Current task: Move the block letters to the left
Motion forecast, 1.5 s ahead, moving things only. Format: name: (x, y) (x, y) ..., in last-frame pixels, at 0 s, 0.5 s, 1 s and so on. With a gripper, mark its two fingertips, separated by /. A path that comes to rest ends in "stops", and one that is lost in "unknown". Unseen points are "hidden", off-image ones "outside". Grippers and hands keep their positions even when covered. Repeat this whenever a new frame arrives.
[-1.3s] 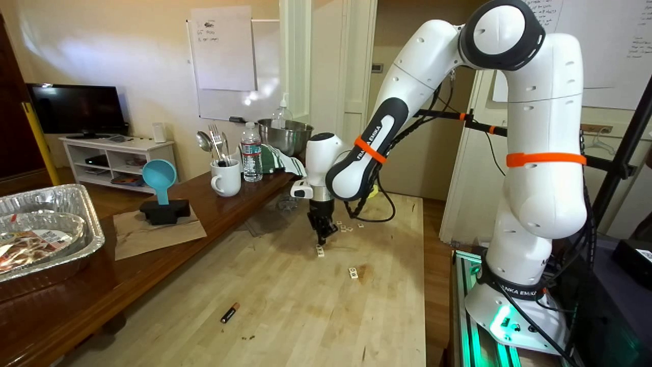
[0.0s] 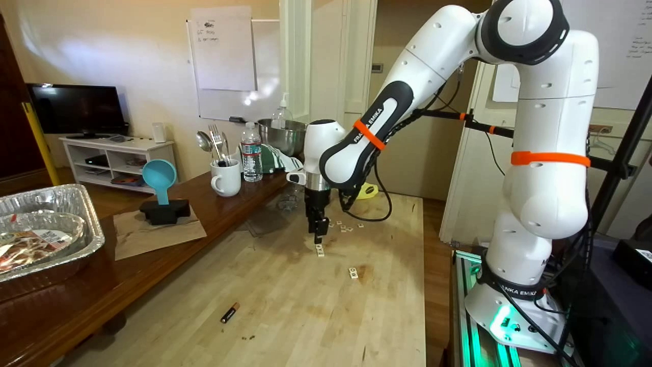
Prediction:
gripper: (312, 233)/(318, 242) (317, 226)/(320, 242) (321, 220)/(320, 236) (321, 217)/(320, 232)

